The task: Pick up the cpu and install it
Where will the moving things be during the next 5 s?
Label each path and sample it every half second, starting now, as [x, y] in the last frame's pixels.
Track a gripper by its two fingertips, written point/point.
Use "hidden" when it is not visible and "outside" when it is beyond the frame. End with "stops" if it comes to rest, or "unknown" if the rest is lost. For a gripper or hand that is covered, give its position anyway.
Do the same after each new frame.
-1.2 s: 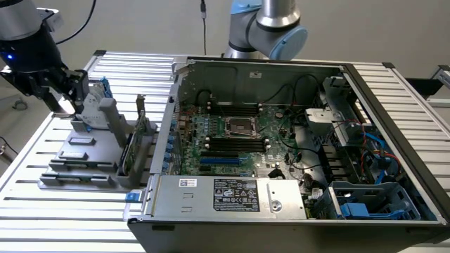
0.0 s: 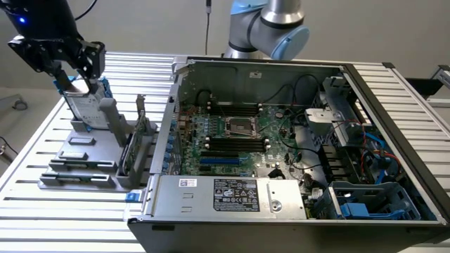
square silver CPU: [79, 89] [89, 84] [100, 80] [110, 76] [122, 74] [135, 74] [147, 74] [160, 75] [173, 76] [186, 77] [198, 77]
gripper: [94, 91]/[70, 89] [102, 83]/[78, 81] [113, 78]/[88, 75] [125, 77]/[100, 75] [137, 77]/[112, 75] [149, 77]/[125, 75] [162, 78]/[137, 75] [174, 78]/[150, 76] [187, 78]/[162, 76] [199, 80]/[175, 77] [211, 81]/[188, 79]

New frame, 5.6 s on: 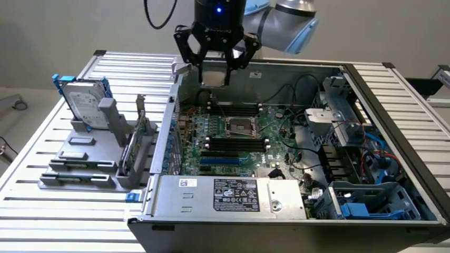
square silver CPU: [214, 79] [225, 80] [236, 81] [240, 82] [241, 83] [242, 84] [243, 85] [244, 87] stops
gripper: [225, 82]/[203, 80] [236, 83]/[214, 81] [246, 84]/[225, 82] [252, 83]/[232, 81] [252, 81]/[232, 80] [253, 82]/[234, 81] [253, 86]/[234, 84] [254, 89]/[235, 88] stops

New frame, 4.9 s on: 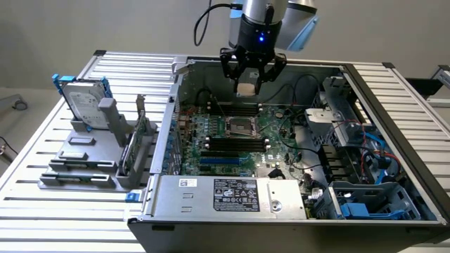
square silver CPU: [246, 89] [246, 89] [246, 89] [246, 90] [246, 92] [246, 93] [246, 94] [246, 95] [246, 96] stops
gripper: [255, 92]/[236, 91] [255, 92]/[236, 91] [255, 92]/[236, 91] [255, 93]/[237, 91] [255, 95]/[237, 91] [255, 96]/[238, 91] [255, 98]/[238, 92] [255, 99]/[239, 93] [255, 101]/[239, 93] stops

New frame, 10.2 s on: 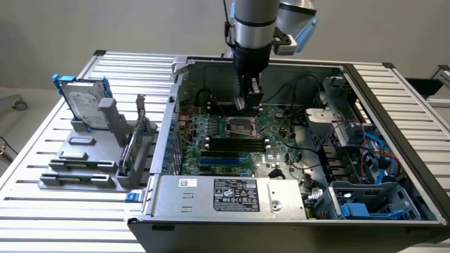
square silver CPU: [243, 103] [242, 103] [242, 105] [241, 107] [241, 109] [241, 112] [241, 114] [241, 116] stops
gripper: [248, 110]/[244, 98] [247, 111]/[244, 99] [244, 112]/[242, 99] [244, 113]/[242, 100] [242, 115]/[242, 102] [241, 118]/[241, 105] [242, 121]/[242, 108] [243, 123]/[242, 110] stops

